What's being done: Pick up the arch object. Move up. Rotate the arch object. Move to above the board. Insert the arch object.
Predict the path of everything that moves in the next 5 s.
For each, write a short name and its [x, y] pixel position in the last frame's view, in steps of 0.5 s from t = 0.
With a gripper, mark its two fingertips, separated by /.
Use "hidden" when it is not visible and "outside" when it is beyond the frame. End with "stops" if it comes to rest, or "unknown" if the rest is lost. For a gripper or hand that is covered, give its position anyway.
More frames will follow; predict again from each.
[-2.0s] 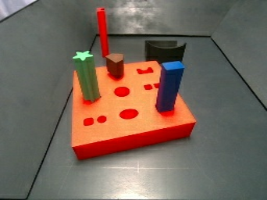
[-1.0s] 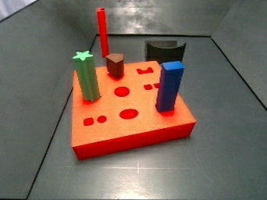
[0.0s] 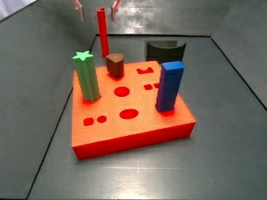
red arch peg: [103, 33] [100, 33] [100, 33] [99, 30] [102, 22] [111, 12] [116, 8] [115, 11] [115, 17] [116, 27] [116, 35]
gripper: [112, 22]/[86, 22] [106, 25]/[94, 25] [105, 25]/[94, 25] [105, 24]/[93, 24] [104, 10]/[91, 10] outside outside outside [122, 1]/[109, 0] [123, 20]/[110, 20] [131, 29]/[104, 28]

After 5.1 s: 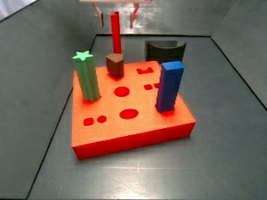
red arch peg: [116, 36] [117, 36] [117, 36] [117, 36] [117, 36] [117, 36] [117, 36] [117, 36] [117, 34] [117, 23] [116, 11]
gripper: [131, 26]/[105, 26] [131, 7]/[102, 7] [130, 2]/[102, 1] [128, 3]/outside [125, 4]/outside [120, 5]/outside [115, 5]/outside [115, 21]/[117, 12] [116, 30]/[117, 25] [116, 11]/[116, 7] outside

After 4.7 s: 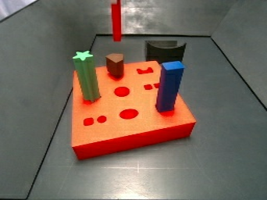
red arch peg: [116, 16] [116, 7] [118, 2] [120, 1] [128, 4] [134, 7] [133, 7] [132, 9] [139, 16] [150, 25] [145, 38]
gripper: [115, 0]/outside outside outside outside outside outside outside outside outside [167, 8]/[149, 8] [153, 31]/[137, 31]

